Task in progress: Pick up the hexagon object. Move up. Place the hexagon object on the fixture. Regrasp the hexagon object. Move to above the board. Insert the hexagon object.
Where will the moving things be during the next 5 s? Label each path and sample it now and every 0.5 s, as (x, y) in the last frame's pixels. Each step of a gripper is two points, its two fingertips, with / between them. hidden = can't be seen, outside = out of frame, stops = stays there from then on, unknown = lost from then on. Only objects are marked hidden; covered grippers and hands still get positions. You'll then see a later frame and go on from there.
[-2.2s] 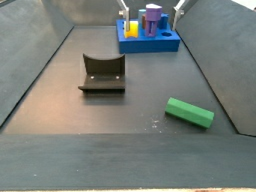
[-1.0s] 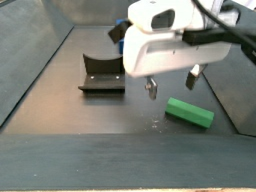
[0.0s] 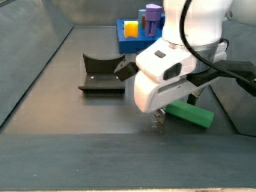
green hexagonal peg: (190, 113) (187, 113) (185, 112) (184, 111) (188, 100) (191, 88) (197, 73) (207, 52) (183, 38) (157, 33) (133, 30)
gripper: (163, 120)/(189, 106) (171, 117)/(186, 109) (172, 115)/(184, 109) (171, 114)/(182, 108) (173, 105)/(185, 99) (175, 92)/(188, 86) (180, 76)/(194, 70) (188, 55)/(203, 49) (160, 40)/(177, 38) (138, 33)/(153, 33) (122, 31)/(137, 32)

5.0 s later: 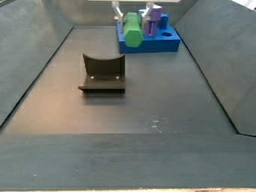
green hexagonal peg: (133, 30) (115, 20) (104, 19) (103, 20) (104, 36) (104, 58) (102, 68) stops
gripper: (122, 31)/(137, 32) (107, 21)/(122, 22) (95, 18)/(111, 19) (95, 17)/(111, 17) (97, 34)/(111, 34) (97, 59)/(110, 59) (97, 65)/(109, 65) (86, 56)/(116, 56) (82, 35)/(115, 35) (83, 8)/(116, 6) (84, 7)/(117, 4)

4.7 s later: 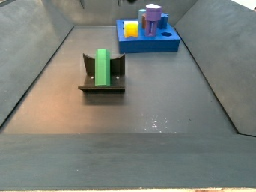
green hexagonal peg: (102, 68) (102, 68) (102, 68) (102, 68) (102, 68) (102, 68) (102, 68) (102, 68) (102, 68) (104, 68) (102, 60)
gripper: (84, 5)/(117, 3) (84, 7)/(117, 4) (84, 9)/(117, 5) (83, 8)/(118, 5) (83, 6)/(119, 4) (83, 5)/(119, 3) (88, 27)/(121, 25) (91, 49)/(121, 47) (91, 64)/(120, 62) (91, 65)/(119, 63) (95, 59)/(109, 57)

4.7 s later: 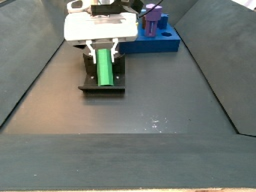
green hexagonal peg: (105, 67) (100, 56) (95, 39) (90, 15) (84, 1) hidden hidden hidden hidden hidden (169, 0)
gripper: (99, 64)/(112, 63) (93, 53)/(108, 51) (87, 33)/(105, 31) (80, 3)/(102, 1) outside outside outside outside outside outside outside

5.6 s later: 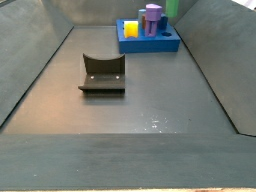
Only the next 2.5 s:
green hexagonal peg: (172, 3) (172, 11) (172, 17) (171, 20) (169, 21) (166, 21)
gripper: outside (166, 5)/(177, 6) (167, 14)/(177, 15) (166, 16)/(176, 16) (164, 16)/(174, 16) (161, 18)/(171, 19)

